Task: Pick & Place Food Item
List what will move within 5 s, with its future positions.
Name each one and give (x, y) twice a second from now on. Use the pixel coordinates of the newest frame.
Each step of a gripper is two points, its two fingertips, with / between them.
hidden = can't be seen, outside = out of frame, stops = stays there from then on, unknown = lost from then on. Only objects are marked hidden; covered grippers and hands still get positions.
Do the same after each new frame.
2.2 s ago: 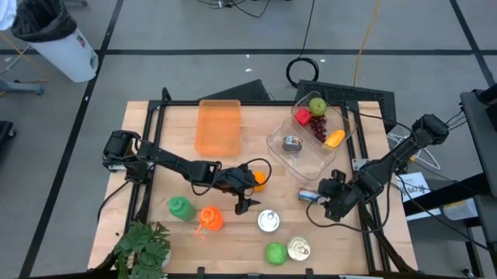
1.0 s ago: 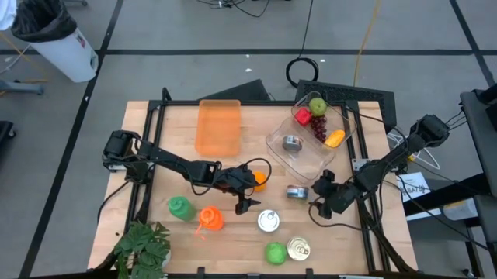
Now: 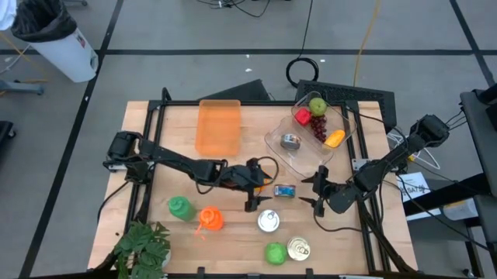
blue-label tuna can: (285, 191) (286, 190) (287, 190) (287, 189) (286, 187) (284, 185) (286, 173) (291, 153) (291, 151) (290, 153) (290, 155)
clear plastic container: (299, 149) (298, 147) (297, 146) (295, 144) (294, 143) stops
robot's left gripper: (272, 180)/(272, 199) (285, 183)/(284, 201) (285, 177)/(285, 195) (285, 178)/(285, 195) (285, 177)/(285, 195) (275, 180)/(272, 199) (264, 175)/(260, 194) stops
robot's right gripper: (298, 197)/(300, 182) (297, 198)/(299, 183) (296, 200)/(298, 185) (288, 201)/(290, 187) (285, 196)/(289, 183) (283, 199)/(284, 190) (293, 165)/(296, 156) (295, 156)/(295, 147) (295, 156)/(294, 145) (289, 156)/(293, 141) (291, 197)/(288, 178)

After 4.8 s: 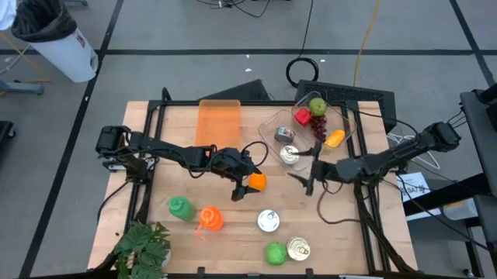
blue and pink label can: (299, 249) (299, 249) (299, 249) (299, 249) (307, 242) (309, 228) (312, 226) (314, 226) (316, 225) (300, 204) (284, 183)
robot's left gripper: (261, 174)/(260, 191) (262, 174)/(260, 192) (262, 174)/(260, 192) (262, 174)/(260, 192) (262, 173)/(260, 191) (262, 173)/(260, 191) (262, 173)/(260, 191) (261, 173)/(261, 191) (262, 173)/(262, 190) (270, 179)/(267, 198) (273, 169)/(271, 190)
robot's right gripper: (286, 172)/(290, 154) (292, 230)/(288, 210) (303, 236)/(308, 221) (303, 239)/(307, 223) (309, 225)/(314, 210) (309, 201)/(316, 187) (304, 217)/(307, 200) (315, 233)/(316, 216) (317, 228)/(317, 218) (301, 197)/(303, 188) (283, 186)/(286, 176)

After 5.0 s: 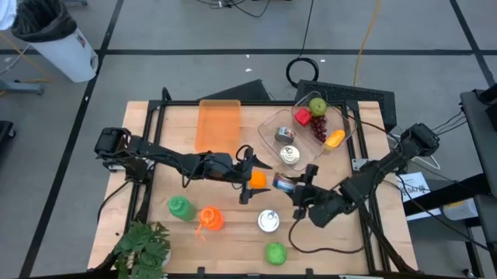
blue and pink label can: (284, 183) (281, 183) (277, 182) (275, 177) (275, 169) (278, 161) (285, 156) (288, 153) (288, 150) stops
robot's left gripper: (273, 169)/(271, 190) (280, 171)/(278, 192) (280, 178)/(278, 189) (279, 174)/(278, 184) (279, 161)/(278, 172) (280, 155)/(279, 165) (291, 148)/(291, 157) (292, 143)/(291, 152) (288, 140)/(287, 150) (289, 141)/(287, 155) (284, 141)/(286, 157)
robot's right gripper: (283, 186)/(286, 176) (275, 185)/(278, 175) (271, 188)/(273, 177) (280, 187)/(286, 167) (295, 178)/(302, 160) stops

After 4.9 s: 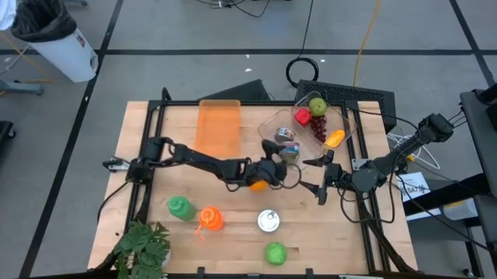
blue and pink label can: (290, 148) (289, 148) (289, 148) (288, 147) (288, 146) (287, 147) (287, 150) (287, 153) (287, 156) stops
robot's left gripper: (286, 145)/(287, 159) (269, 156)/(263, 173) (254, 144)/(254, 160) stops
robot's right gripper: (298, 180)/(302, 162) (294, 162)/(301, 144) (290, 155)/(294, 139) (287, 150)/(288, 141) (290, 149)/(291, 140) (287, 157)/(289, 142) (285, 165)/(288, 147) (287, 154)/(289, 138) (290, 163)/(290, 149) (288, 166)/(290, 153) (284, 169)/(287, 156)

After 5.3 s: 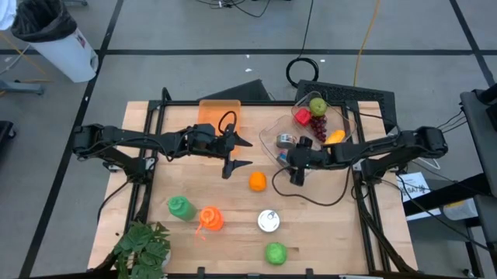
pale green can with silver lid: (269, 221) (269, 221) (269, 221) (269, 221) (269, 221) (269, 221) (269, 221) (269, 221) (269, 219) (264, 210) (257, 192)
robot's left gripper: (253, 146)/(252, 162) (253, 146)/(252, 162) (253, 146)/(252, 162) (253, 146)/(252, 162) (253, 153)/(252, 169) (260, 197)/(260, 212) (259, 201)/(264, 214) (256, 203)/(261, 214) (257, 203)/(262, 214) (249, 195)/(255, 203) (246, 194)/(248, 198)
robot's right gripper: (284, 167)/(287, 154) (288, 157)/(288, 149) (287, 163)/(285, 148) (284, 165)/(284, 149) (278, 189)/(279, 170) (281, 200)/(281, 181) stops

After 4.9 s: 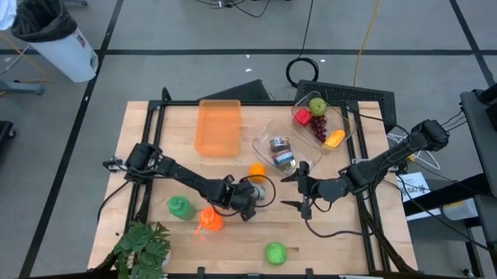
pale green can with silver lid: (256, 193) (261, 190) (262, 187) (262, 187) (274, 178) (301, 151) (303, 159) (305, 167) (306, 171) stops
robot's left gripper: (245, 194)/(248, 198) (248, 193)/(250, 198) (250, 192)/(252, 198) (252, 189)/(254, 196) (254, 189)/(255, 196) (253, 183)/(254, 189) (253, 176)/(255, 183) (253, 179)/(255, 185) (253, 180)/(254, 186) (253, 167)/(259, 182) (259, 167)/(265, 185)
robot's right gripper: (280, 201)/(280, 182) (269, 209)/(268, 191) (266, 193)/(265, 177) (268, 188)/(268, 180) (267, 191)/(266, 184) (304, 154)/(307, 148) (308, 169)/(310, 163) (307, 172)/(310, 162) (299, 171)/(300, 160) (289, 186)/(288, 172) (290, 185)/(291, 172)

